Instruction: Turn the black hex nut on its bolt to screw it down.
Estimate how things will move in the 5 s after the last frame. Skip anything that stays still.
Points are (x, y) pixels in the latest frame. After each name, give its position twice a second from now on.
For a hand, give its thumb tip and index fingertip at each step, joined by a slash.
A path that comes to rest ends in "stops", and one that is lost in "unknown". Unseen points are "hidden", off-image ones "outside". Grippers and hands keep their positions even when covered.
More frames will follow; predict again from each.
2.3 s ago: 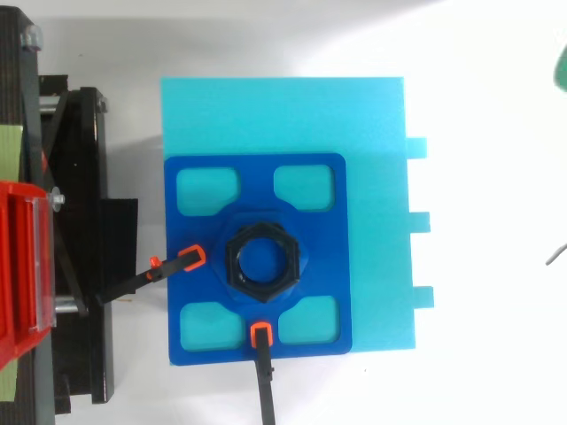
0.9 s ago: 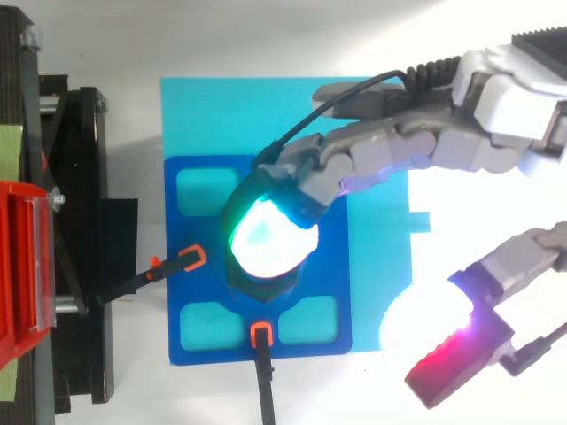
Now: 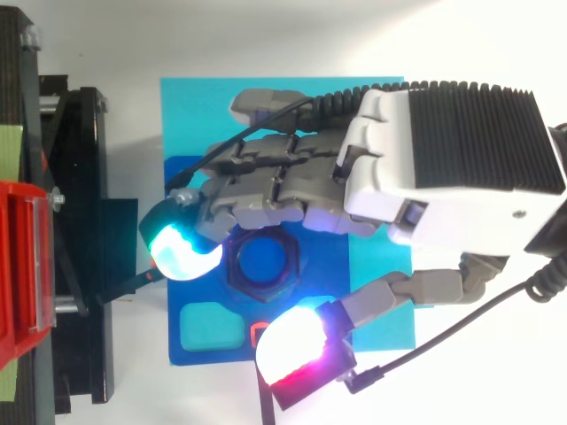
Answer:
five-fingered robot hand: (275, 356)/(180, 260) (252, 371)/(167, 282) (230, 385)/(154, 303) (207, 400)/(142, 324) (225, 391)/(162, 319) (239, 373)/(180, 304) (237, 388)/(172, 320) (237, 406)/(168, 339) (241, 421)/(170, 360) (242, 423)/(171, 368) (247, 422)/(175, 366)

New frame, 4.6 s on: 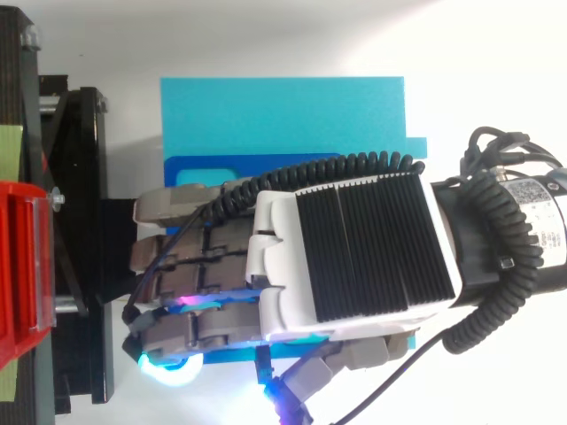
five-fingered robot hand: (243, 423)/(171, 370) (248, 421)/(176, 365) (252, 406)/(183, 351) (257, 397)/(189, 344) (261, 388)/(194, 335) (264, 379)/(198, 326) (268, 370)/(202, 317) (264, 371)/(199, 318) (259, 375)/(193, 322) (254, 374)/(190, 322) (249, 372)/(188, 320)

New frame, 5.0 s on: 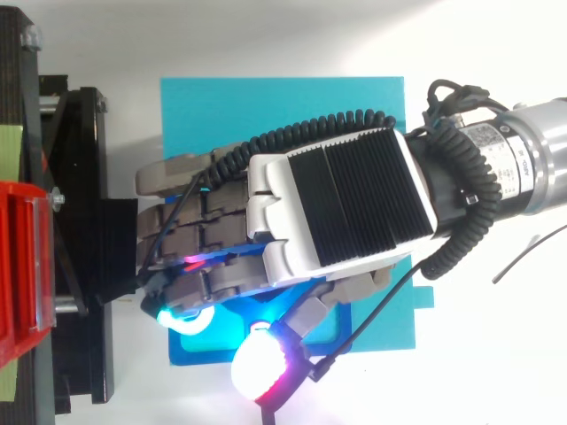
five-fingered robot hand: (249, 372)/(188, 320) (260, 356)/(196, 306) (271, 339)/(205, 293) (284, 309)/(212, 268) (296, 272)/(219, 234) (281, 282)/(202, 237) (252, 370)/(171, 319) (253, 409)/(175, 363) (268, 381)/(197, 335) (280, 354)/(209, 310) (288, 333)/(213, 291)

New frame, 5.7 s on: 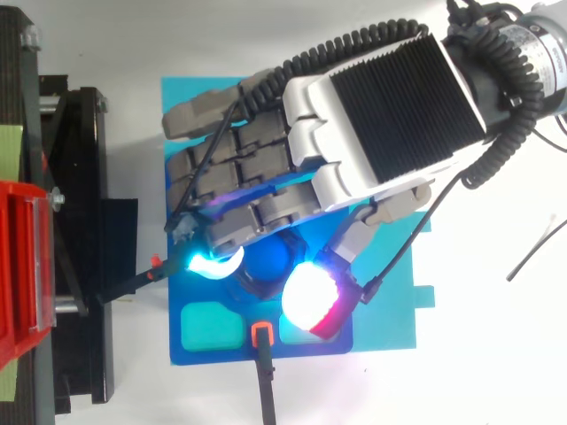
five-fingered robot hand: (299, 303)/(218, 266) (319, 254)/(241, 220) (307, 305)/(219, 270) (272, 379)/(184, 339) (257, 379)/(178, 341) (257, 382)/(181, 344) (265, 374)/(189, 337) (276, 358)/(201, 320) (286, 332)/(210, 297) (298, 306)/(213, 270) (323, 280)/(223, 233)

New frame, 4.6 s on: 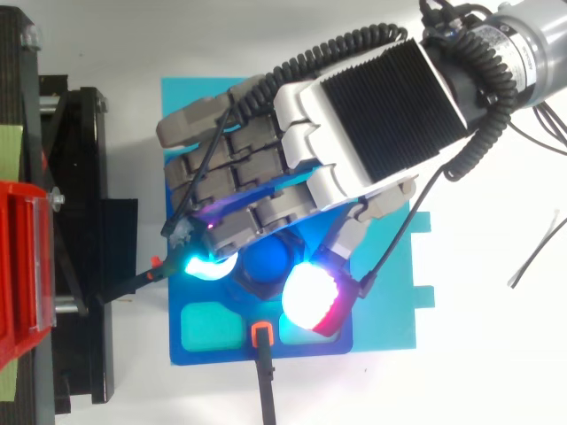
five-fingered robot hand: (299, 303)/(214, 267) (327, 276)/(224, 228) (333, 254)/(232, 202) (321, 313)/(208, 255) (300, 380)/(186, 323) (298, 391)/(191, 335) (304, 370)/(202, 317) (307, 348)/(208, 297) (321, 318)/(213, 272) (341, 266)/(231, 219) (356, 272)/(229, 230)

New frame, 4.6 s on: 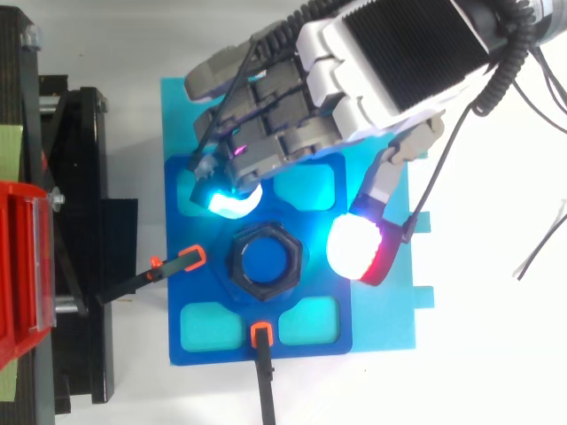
five-fingered robot hand: (346, 251)/(237, 205) (360, 279)/(227, 239) (326, 345)/(195, 297) (296, 397)/(181, 342) (295, 398)/(188, 345) (297, 379)/(194, 326) (301, 359)/(201, 305) (311, 331)/(210, 280) (326, 301)/(216, 250) (339, 296)/(224, 249) (352, 290)/(231, 248)

